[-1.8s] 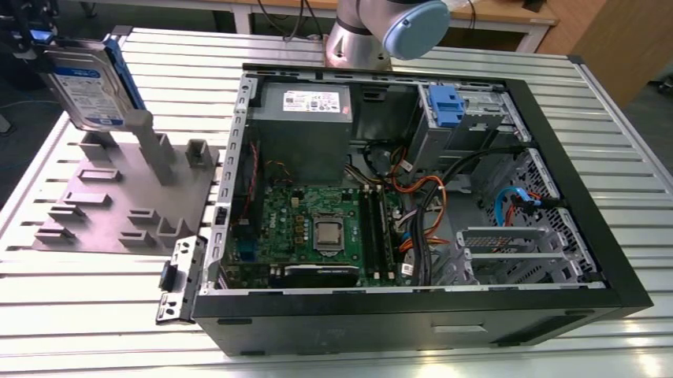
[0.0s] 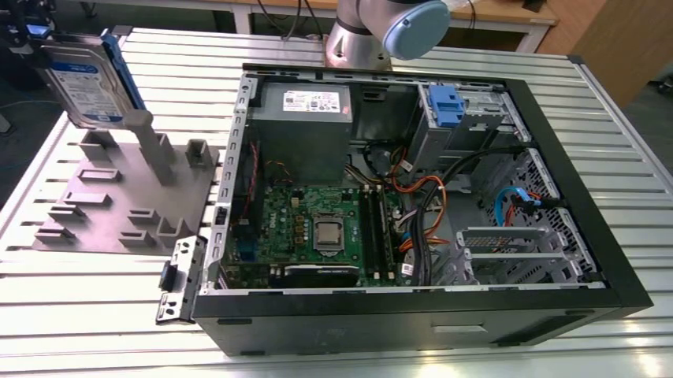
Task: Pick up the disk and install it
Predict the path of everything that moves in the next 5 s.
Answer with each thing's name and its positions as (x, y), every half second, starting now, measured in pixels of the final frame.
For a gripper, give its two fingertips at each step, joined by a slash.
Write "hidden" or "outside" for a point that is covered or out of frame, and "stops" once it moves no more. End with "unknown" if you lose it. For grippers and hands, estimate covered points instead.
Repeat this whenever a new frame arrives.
gripper: (58, 55)/(47, 67) (57, 53)/(46, 65) (57, 52)/(46, 64) (56, 50)/(44, 63) (55, 49)/(44, 62) (54, 48)/(43, 60) (53, 47)/(42, 59) stops

